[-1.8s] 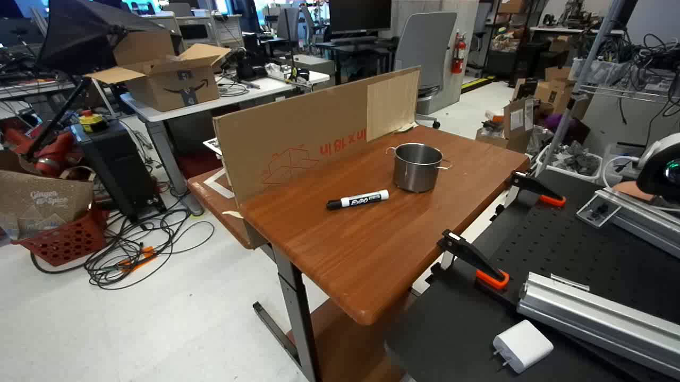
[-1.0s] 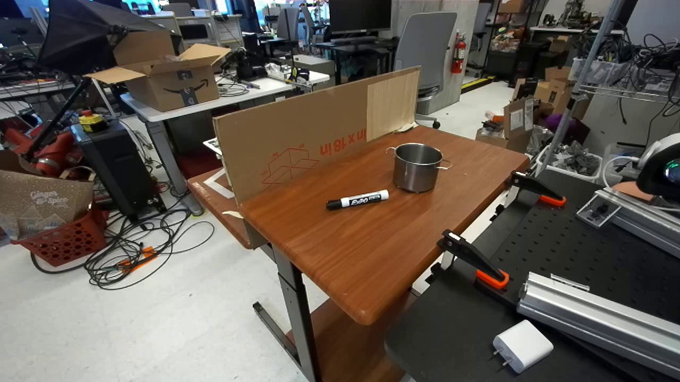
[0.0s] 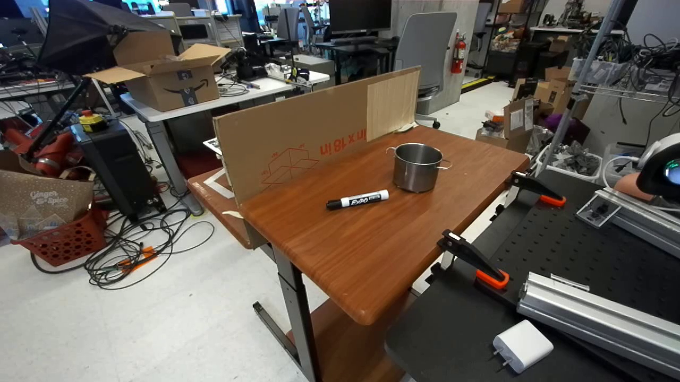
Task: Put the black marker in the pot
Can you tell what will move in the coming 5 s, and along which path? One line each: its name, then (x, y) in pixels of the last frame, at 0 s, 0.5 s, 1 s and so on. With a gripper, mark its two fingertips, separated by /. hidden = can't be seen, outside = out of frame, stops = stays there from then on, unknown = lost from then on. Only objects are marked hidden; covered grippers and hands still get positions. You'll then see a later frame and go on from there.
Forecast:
gripper: outside outside (477, 36)/(472, 44) (433, 82)/(429, 103) (400, 113)/(400, 140) (373, 140)/(377, 169) (368, 153)/(377, 179) (366, 171)/(378, 196) (357, 185)/(370, 210) (345, 191)/(356, 217) (344, 196)/(350, 212)

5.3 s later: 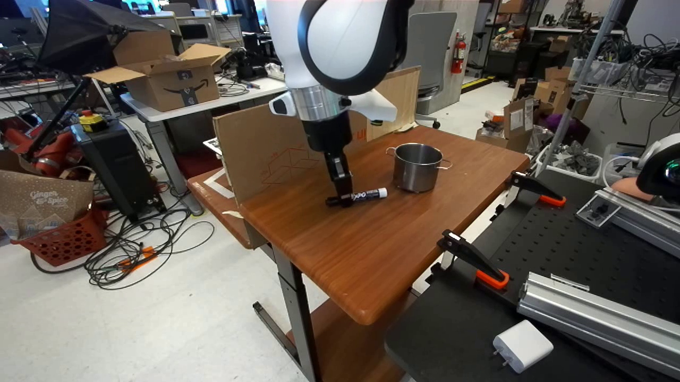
black and white marker: (356, 197) (347, 184) (338, 170) (329, 156) (328, 143) (333, 133) (352, 128) (377, 124) (392, 128) (400, 135) (401, 142)
gripper: (345, 197)/(348, 205) (342, 200)/(344, 205) (327, 186)/(329, 191) (316, 156)/(319, 162) (314, 142)/(317, 147) (318, 130)/(321, 134) (339, 122)/(342, 126) (367, 118)/(370, 121) (385, 127)/(389, 131) (392, 134)/(396, 138) (392, 141)/(396, 144)

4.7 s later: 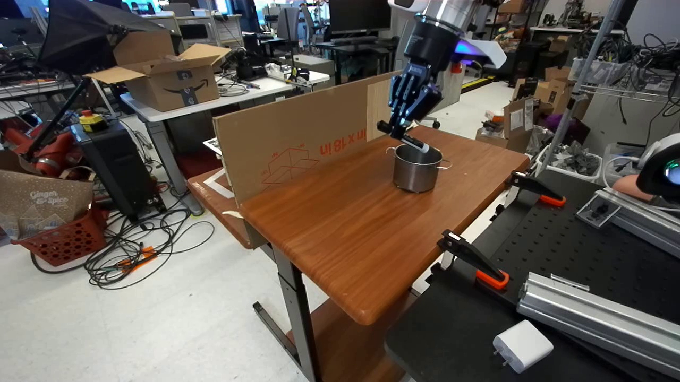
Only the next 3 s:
black and white marker: (403, 137) (401, 144) (399, 149) (404, 155) (410, 160) stops
gripper: (392, 136)/(396, 139) (391, 144)/(395, 147) (387, 149)/(391, 152) (386, 147)/(394, 153) (385, 139)/(402, 152) (378, 134)/(396, 147) (372, 126)/(387, 140)

